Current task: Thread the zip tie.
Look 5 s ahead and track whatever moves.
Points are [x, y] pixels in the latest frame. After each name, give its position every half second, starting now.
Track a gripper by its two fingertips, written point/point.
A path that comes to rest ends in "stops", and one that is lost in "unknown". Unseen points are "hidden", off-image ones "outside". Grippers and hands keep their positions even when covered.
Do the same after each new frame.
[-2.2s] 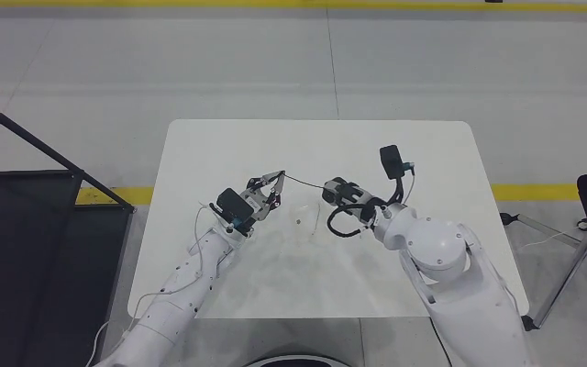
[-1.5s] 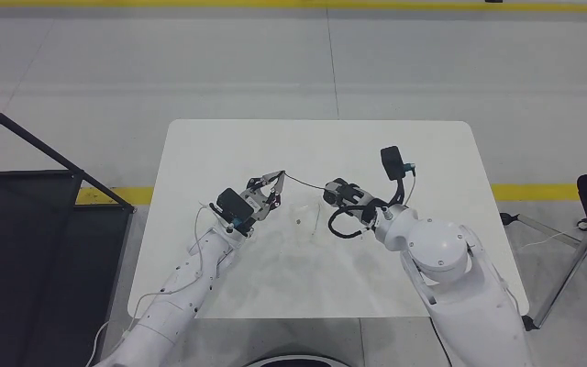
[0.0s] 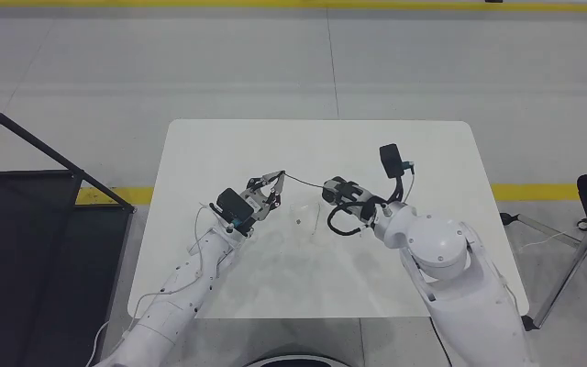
robot's right gripper: [325, 182]/[325, 182] [324, 177]/[324, 178] [325, 171]/[325, 172] [324, 170]/[325, 170] [320, 175]/[320, 175] [317, 183]/[317, 183] [316, 184]/[316, 185] [317, 179]/[317, 179] [308, 174]/[324, 196] [317, 177]/[329, 205] [306, 178]/[319, 197]

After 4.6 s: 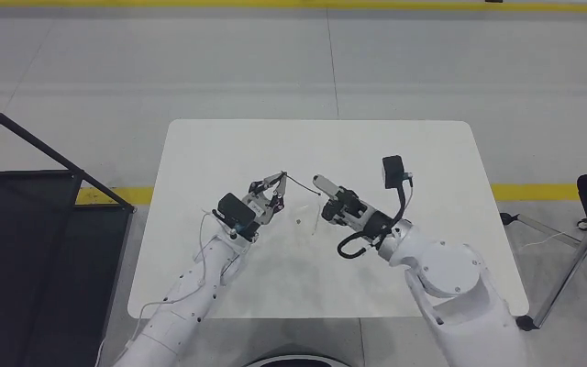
black zip tie: [302, 184] [303, 183] [303, 183] [301, 183] [298, 182] [296, 180] [295, 175] stops
black zip tie: [284, 185] [287, 186] [288, 187] [290, 188] [291, 189] [290, 188] [294, 189] [296, 190] stops
robot's left gripper: [285, 171]/[286, 171] [288, 171]/[288, 172] [290, 171]/[290, 171] [293, 175]/[293, 175] [294, 176]/[295, 177] [289, 172]/[289, 172] [287, 170]/[288, 171] [296, 169]/[296, 170] stops
robot's right gripper: [317, 177]/[329, 205] [303, 178]/[313, 193] [305, 183]/[305, 183] [302, 184]/[302, 184] [302, 183]/[302, 183] [322, 176]/[332, 197] [322, 182]/[331, 197] [332, 198]/[337, 194] [317, 211]/[325, 196] [297, 205]/[307, 196] [294, 203]/[303, 196]

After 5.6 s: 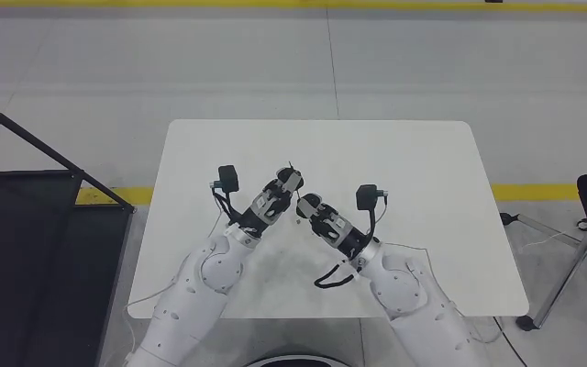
black zip tie: [294, 171] [304, 150] [316, 159] [310, 161] [305, 164] [297, 165] [297, 165] [292, 175] [297, 168] [302, 163] [303, 161]
black zip tie: [298, 192] [306, 182] [316, 191] [311, 192] [305, 194] [302, 196] [301, 196] [301, 197] [304, 196] stops
robot's left gripper: [298, 170]/[299, 170] [292, 165]/[304, 178] [256, 159]/[297, 190] [253, 163]/[302, 200] [257, 165]/[308, 204] [273, 166]/[304, 188] [283, 168]/[303, 182] [292, 173]/[294, 175] [289, 170]/[299, 177] [290, 171]/[304, 182] [288, 169]/[304, 181]
robot's right gripper: [298, 199]/[298, 198] [305, 193]/[305, 192] [315, 195]/[315, 194] [311, 209]/[311, 209] [310, 209]/[310, 209] [305, 209]/[304, 209] [304, 209]/[304, 209] [305, 208]/[304, 208] [308, 206]/[307, 206] stops

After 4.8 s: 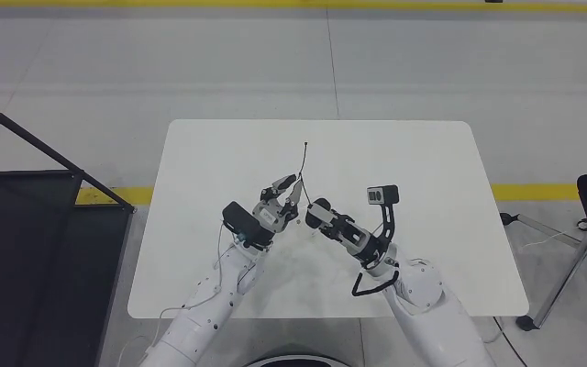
black zip tie: [304, 161] [302, 162] [301, 166] [303, 175] [304, 184] [303, 191] [301, 195] [306, 195] [313, 194] [305, 209] [305, 219]
black zip tie: [306, 193] [305, 194] [307, 195] [312, 195] [318, 195] [320, 197] [318, 201] [320, 211] [324, 220] [310, 237] [304, 244]
robot's left gripper: [289, 170]/[303, 181] [289, 169]/[306, 181] [289, 170]/[304, 181] [297, 175]/[298, 176] [301, 190]/[301, 191] [302, 201]/[302, 202] [298, 204]/[298, 205] [242, 183]/[289, 213] [201, 187]/[259, 217] [197, 176]/[250, 203] [213, 167]/[253, 198]
robot's right gripper: [309, 204]/[309, 204] [307, 206]/[307, 206] [307, 205]/[307, 205] [307, 204]/[307, 204] [320, 195]/[320, 195] [332, 195]/[331, 195] [336, 198]/[336, 198] [330, 222]/[330, 222] [334, 235]/[333, 235] [312, 246]/[312, 246] [300, 269]/[301, 268]

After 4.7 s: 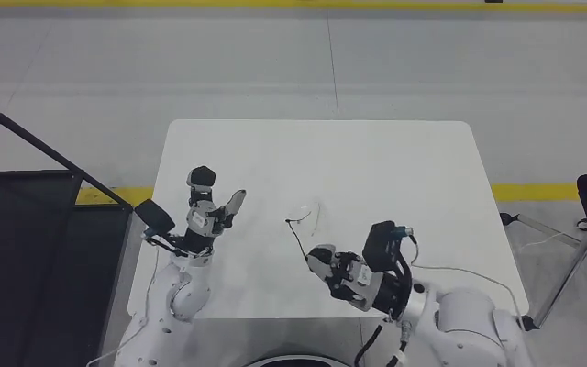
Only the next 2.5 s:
black zip tie: [300, 218] [308, 219] [316, 220] [321, 216] [316, 212] [315, 210]
black zip tie: [301, 247] [306, 242] [312, 237] [313, 230] [309, 226] [307, 225]
robot's left gripper: [199, 167]/[244, 194] [213, 167]/[253, 198] stops
robot's right gripper: [305, 257]/[305, 256] [301, 267]/[301, 267] [315, 260]/[315, 260] [312, 245]/[313, 244] [308, 238]/[308, 238] [303, 242]/[309, 235]

